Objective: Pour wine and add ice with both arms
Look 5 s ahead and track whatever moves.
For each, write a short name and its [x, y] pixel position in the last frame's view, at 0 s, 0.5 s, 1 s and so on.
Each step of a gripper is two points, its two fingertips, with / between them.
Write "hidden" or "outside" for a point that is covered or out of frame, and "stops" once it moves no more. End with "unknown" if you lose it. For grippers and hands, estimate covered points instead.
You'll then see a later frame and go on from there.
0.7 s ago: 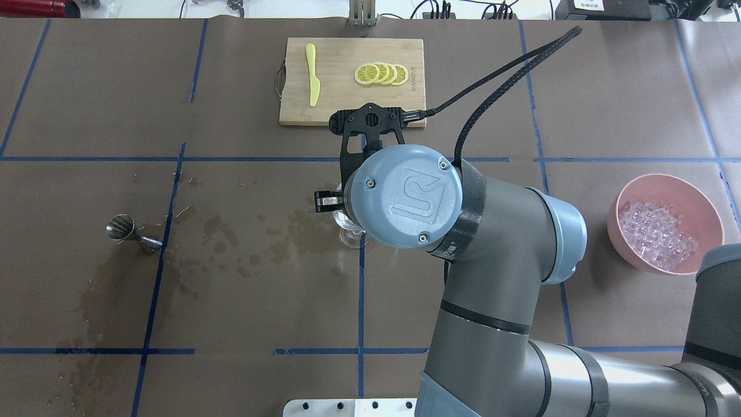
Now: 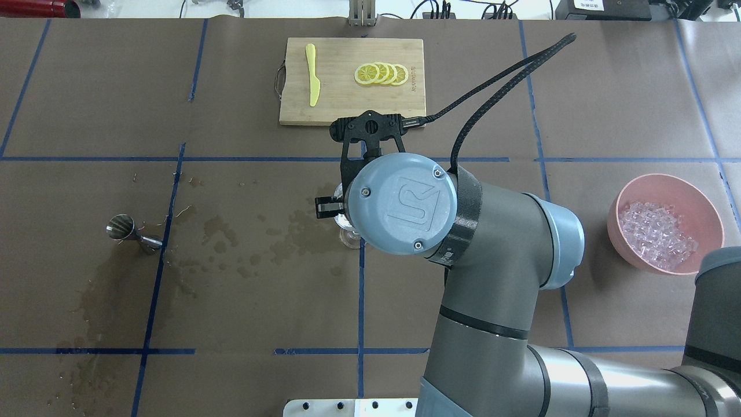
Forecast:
robot's right gripper: [349, 204]/[374, 201] [338, 207]/[395, 201] [390, 165]/[447, 158] [524, 118]/[575, 99] [681, 125]/[727, 100] outside outside outside outside outside outside

